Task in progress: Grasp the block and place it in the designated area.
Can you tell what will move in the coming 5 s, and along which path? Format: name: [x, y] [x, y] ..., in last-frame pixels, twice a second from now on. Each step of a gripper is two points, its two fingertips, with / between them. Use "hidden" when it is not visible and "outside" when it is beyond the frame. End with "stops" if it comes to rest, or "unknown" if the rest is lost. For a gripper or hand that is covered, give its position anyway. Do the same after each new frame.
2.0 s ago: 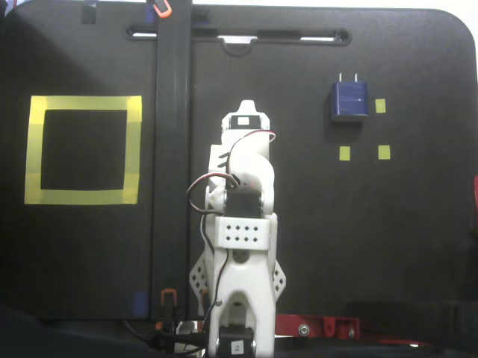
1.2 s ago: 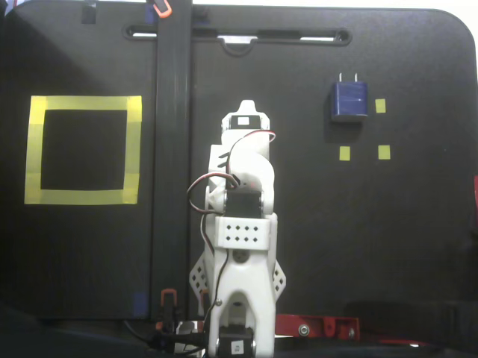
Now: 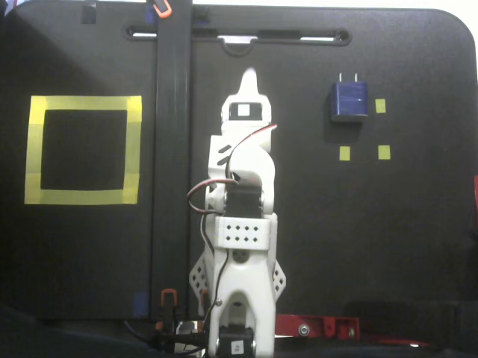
gripper: [250, 75]/[250, 75] [254, 28]/[254, 28] [284, 32]/[284, 32] [364, 69]/[364, 69] [374, 81]/[374, 81] [391, 49]/[391, 49] [383, 58]/[383, 58] [370, 74]/[370, 74] [367, 81]/[367, 81] [371, 83]/[371, 83] [368, 80]/[368, 80]

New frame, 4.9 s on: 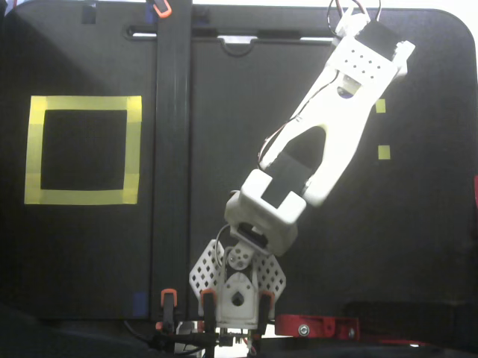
blue USB wall charger: [350, 100] [350, 100] hidden hidden hidden hidden hidden hidden hidden hidden [332, 79]
gripper: [368, 80]/[368, 80] [370, 84]/[308, 90] [376, 86]/[314, 91] [378, 94]/[319, 98] [374, 100]/[316, 104] [374, 100]/[317, 104] [372, 103]/[339, 105] [370, 105]/[338, 107] [368, 96]/[334, 99] [362, 93]/[325, 96] [347, 86]/[310, 88]

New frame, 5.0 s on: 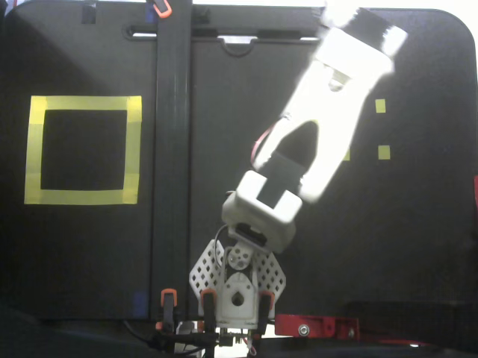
blue USB wall charger: [332, 79] [253, 73] [172, 78] [98, 113] [88, 124] [86, 136] [88, 141] stops
gripper: [347, 86]/[310, 88] [266, 62]/[230, 61] [171, 76]/[133, 76] [122, 111]/[84, 113] [112, 122]/[75, 125] [106, 133]/[72, 136] [107, 142]/[74, 145] [106, 142]/[73, 146] [110, 145]/[46, 156] [112, 144]/[47, 154] [108, 129]/[34, 139]

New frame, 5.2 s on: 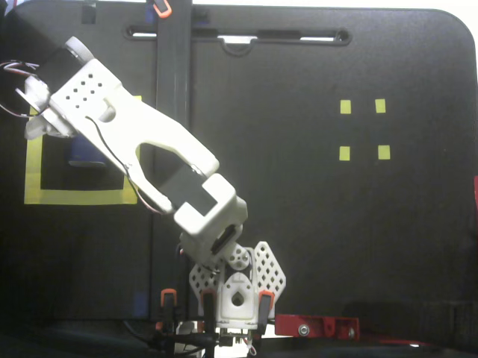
gripper: [111, 127]/[35, 136] [113, 127]/[64, 133] [112, 125]/[112, 125] [100, 118]/[100, 118] [106, 119]/[106, 119] [158, 78]/[158, 77] [248, 61]/[248, 61] [256, 42]/[256, 41] [260, 29]/[260, 29] [258, 52]/[258, 52] [254, 71]/[254, 71]

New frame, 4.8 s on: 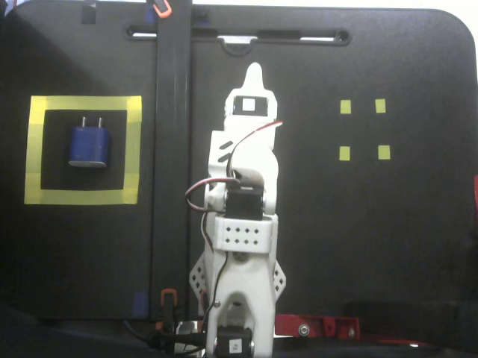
gripper: [255, 63]/[255, 63] [253, 80]/[253, 80] [248, 102]/[248, 102] stops

